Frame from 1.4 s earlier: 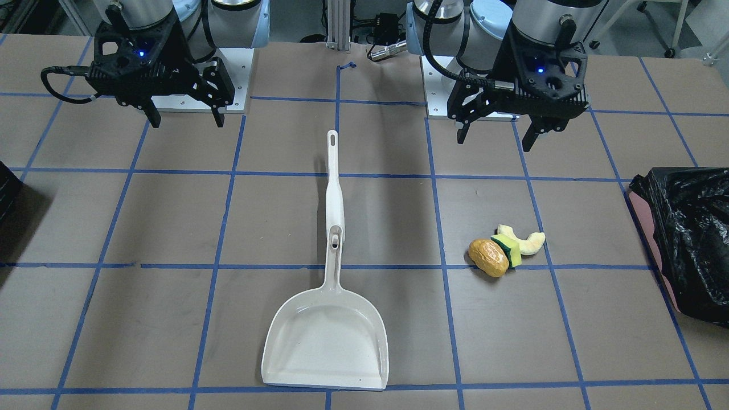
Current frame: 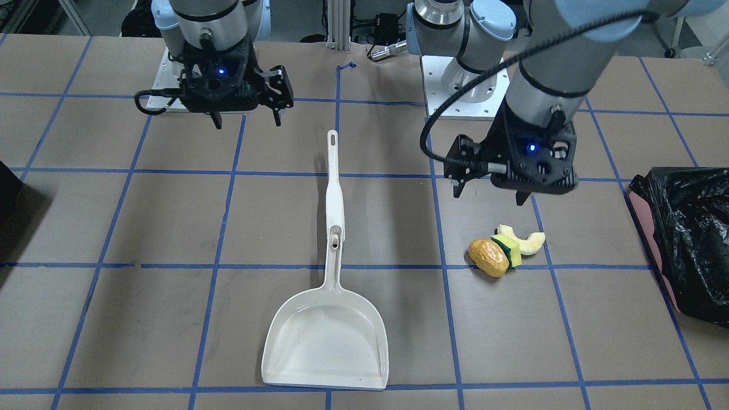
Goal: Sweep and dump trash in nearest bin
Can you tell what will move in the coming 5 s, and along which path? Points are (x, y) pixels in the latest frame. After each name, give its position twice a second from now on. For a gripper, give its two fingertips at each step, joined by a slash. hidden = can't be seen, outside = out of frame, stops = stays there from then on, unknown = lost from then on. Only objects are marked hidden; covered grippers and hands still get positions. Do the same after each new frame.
white hand brush: (334, 191) (334, 191) (334, 191) (334, 191) (334, 191) (334, 191) hidden hidden hidden (350, 199) (349, 200)
white dustpan: (326, 328) (326, 328) (326, 328) (326, 328) (326, 328) (324, 329) (318, 332) (343, 333) (386, 335) (429, 336) (489, 317)
robot's left gripper: (515, 198)/(458, 191) (496, 286)/(442, 278) (428, 322)/(376, 316) (366, 300)/(318, 292) (353, 273)/(310, 265) (346, 269)/(312, 263) (337, 268)/(321, 265) (338, 269)/(322, 266) (371, 281)/(355, 276) (457, 291)/(442, 282) (547, 273)/(533, 260)
robot's right gripper: (274, 123)/(219, 125) (318, 141)/(271, 145) (336, 145)/(294, 148) (344, 142)/(306, 146) (344, 141)/(309, 145) (347, 144)/(314, 149) (349, 148)/(318, 152) (345, 151)/(323, 154) (342, 152)/(329, 154) (342, 153)/(331, 155) (346, 156)/(335, 157)

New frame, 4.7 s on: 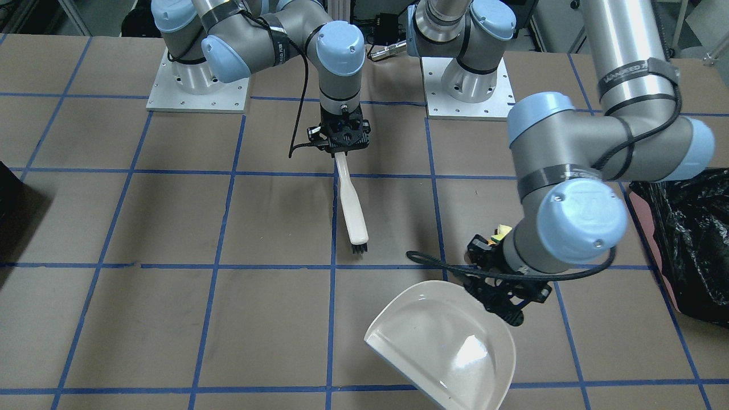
white hand brush: (350, 199) (349, 200) (361, 208) (382, 220) (396, 230) (402, 237) (408, 245) (421, 239) (438, 234) (469, 235) (501, 237)
white dustpan: (448, 337) (519, 303) (562, 278) (587, 260) (601, 248) (596, 246) (592, 244) stops
orange-brown potato-like lump: hidden hidden hidden hidden (489, 257) (489, 257) (489, 257) (489, 257) (492, 259) (506, 265) (520, 271)
yellow-green sponge: (507, 249) hidden hidden hidden (507, 249) (507, 249) (507, 249) (507, 249) (510, 250) (524, 252) (538, 254)
robot's left gripper: (494, 286)/(479, 274) (585, 263)/(573, 248) (649, 250)/(643, 234) (683, 257)/(678, 241) (667, 242)/(662, 228) (660, 238)/(655, 224) (656, 239)/(651, 225) stops
robot's right gripper: (343, 155)/(333, 156) (347, 155)/(337, 156) (351, 154)/(340, 155) (368, 160)/(357, 161) (390, 174)/(379, 175) (414, 185)/(403, 187) (420, 194)/(409, 192) (438, 191)/(427, 187) (455, 185)/(444, 182) (476, 191)/(465, 189) (504, 195)/(493, 194)

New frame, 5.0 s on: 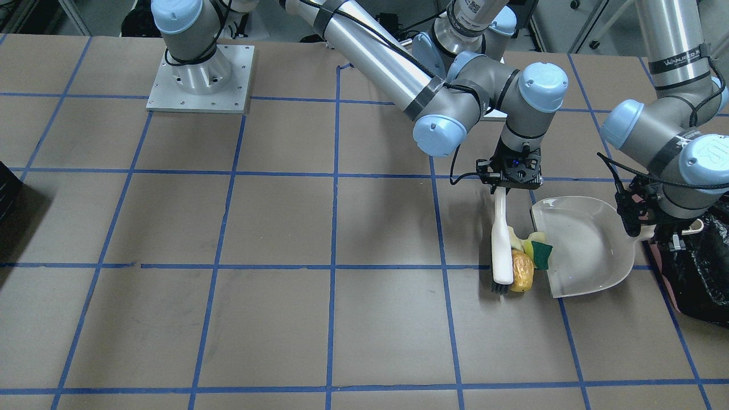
white hand brush: (500, 237) (523, 230) (543, 223) (529, 222) (506, 221) (503, 222) (514, 224) (524, 227) (527, 228) (521, 227) (516, 227)
orange-brown potato-like lump: (519, 271) (540, 274) (550, 274) (546, 273) (540, 272) (539, 272) (542, 272) (544, 272) (550, 272) (559, 273) (568, 273)
yellow-green sponge: (538, 254) (567, 270) (579, 271) (581, 271) (582, 272) (582, 272) (581, 273) (581, 273) (584, 273) (590, 271) (596, 270)
pale curved peel piece: (525, 239) (546, 241) (544, 237) (544, 237) (544, 238) (546, 240) (547, 241) (549, 242) (555, 240) (565, 236) (575, 231)
robot's right gripper: (503, 195)/(492, 194) (522, 188)/(511, 188) (541, 180)/(529, 179) (535, 170)/(523, 169) (506, 167)/(495, 165) (488, 184)/(477, 182) (499, 194)/(488, 193) (522, 189)/(510, 187) (545, 181)/(534, 180) (557, 171)/(545, 170) (540, 170)/(528, 169)

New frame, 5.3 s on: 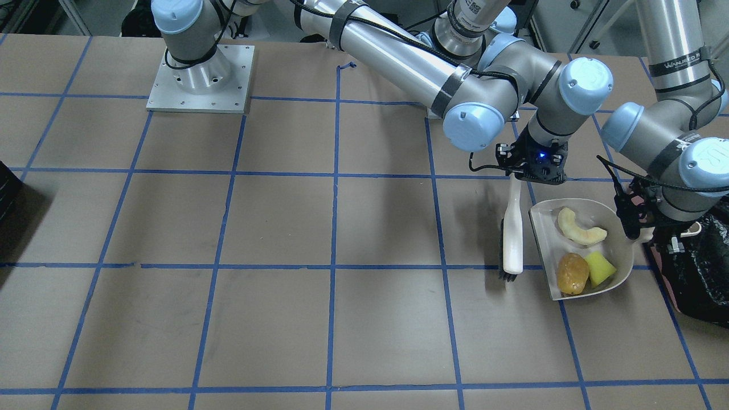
white hand brush: (513, 227) (456, 225) (399, 224) (342, 222) (333, 215) (332, 209) (333, 205) (332, 203) (332, 201) stops
white dustpan: (588, 247) (609, 244) (630, 240) (652, 237) (699, 209) hidden hidden hidden hidden hidden hidden
orange-brown potato-like lump: (573, 273) (598, 271) (624, 269) (649, 267) (703, 235) hidden hidden hidden (720, 277) stops
yellow-green sponge: (599, 269) (622, 265) (645, 261) (668, 256) hidden hidden hidden hidden hidden hidden (726, 254)
pale curved peel piece: (580, 229) (596, 224) (612, 220) (628, 215) (683, 189) hidden hidden hidden (699, 232) stops
robot's left gripper: (651, 244)/(647, 230) (650, 248)/(645, 235) (661, 251)/(654, 237) (705, 229)/(695, 215) outside outside outside outside outside outside outside
robot's right gripper: (518, 177)/(507, 175) (473, 193)/(461, 190) (396, 185)/(383, 183) (355, 171)/(342, 170) (345, 163)/(334, 162) (344, 156)/(333, 155) (344, 154)/(334, 153) (343, 153)/(332, 152) stops

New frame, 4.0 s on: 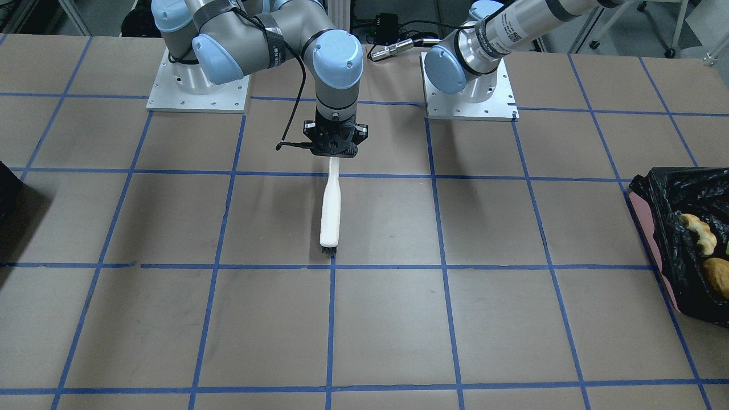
white dustpan: hidden hidden hidden (728, 218) (723, 254) (675, 288) (595, 308) (515, 328) (429, 337) (364, 333) (339, 324)
robot's left gripper: outside outside outside outside outside outside (672, 248)/(651, 239) (542, 257)/(523, 253) (442, 265)/(425, 262) (370, 261)/(354, 258) (348, 254)/(333, 250)
robot's right gripper: (340, 151)/(330, 150) (342, 151)/(331, 150) (343, 151)/(328, 151) (347, 152)/(325, 152) (360, 151)/(319, 150) (332, 146)/(285, 147) (257, 140)/(203, 144) (168, 146)/(106, 146) (153, 138)/(89, 135) (178, 125)/(115, 125) (188, 118)/(126, 119)

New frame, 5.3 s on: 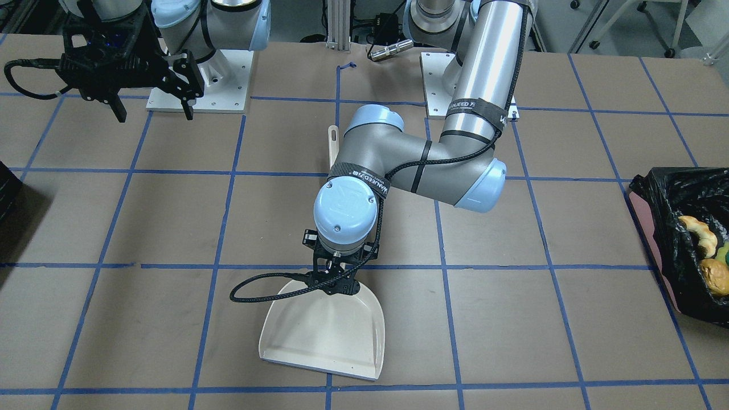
robot's left gripper: (347, 254)/(332, 251) (347, 259)/(332, 257) (347, 260)/(331, 258) (352, 263)/(323, 259) (361, 247)/(314, 240) (382, 180)/(331, 172) (407, 112)/(358, 106) (439, 107)/(390, 104) (485, 133)/(430, 129) (499, 119)/(443, 116) (505, 110)/(450, 108)

